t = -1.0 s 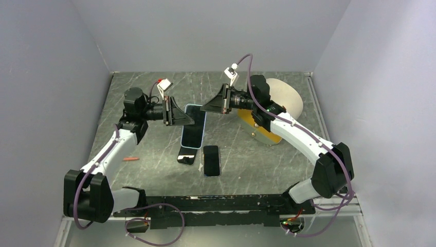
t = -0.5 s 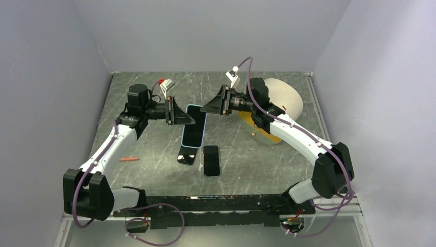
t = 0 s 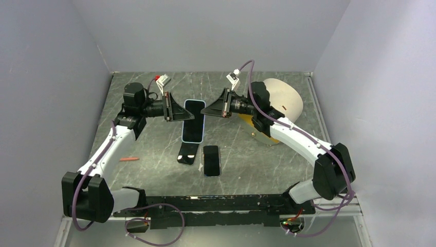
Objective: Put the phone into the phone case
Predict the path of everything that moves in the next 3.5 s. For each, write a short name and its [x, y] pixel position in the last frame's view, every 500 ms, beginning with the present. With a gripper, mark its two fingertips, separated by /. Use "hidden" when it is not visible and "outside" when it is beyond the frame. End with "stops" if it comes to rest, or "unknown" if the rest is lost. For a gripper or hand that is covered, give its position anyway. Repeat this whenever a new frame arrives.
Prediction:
phone in light blue case: [193, 121] [185, 118] [175, 125] [169, 141] [165, 146] stops
robot's left gripper: [194, 117]/[194, 116] [191, 116]/[191, 116] [170, 118]/[171, 117] [168, 138]/[169, 137] [163, 143]/[166, 141] [155, 144]/[162, 140] [149, 118]/[164, 112] [155, 102]/[167, 99]
robot's right gripper: [202, 112]/[202, 112] [202, 112]/[209, 115] [209, 108]/[219, 110] [215, 109]/[226, 109] [219, 109]/[230, 108] [222, 110]/[235, 108] [227, 108]/[243, 107] [234, 105]/[252, 105]

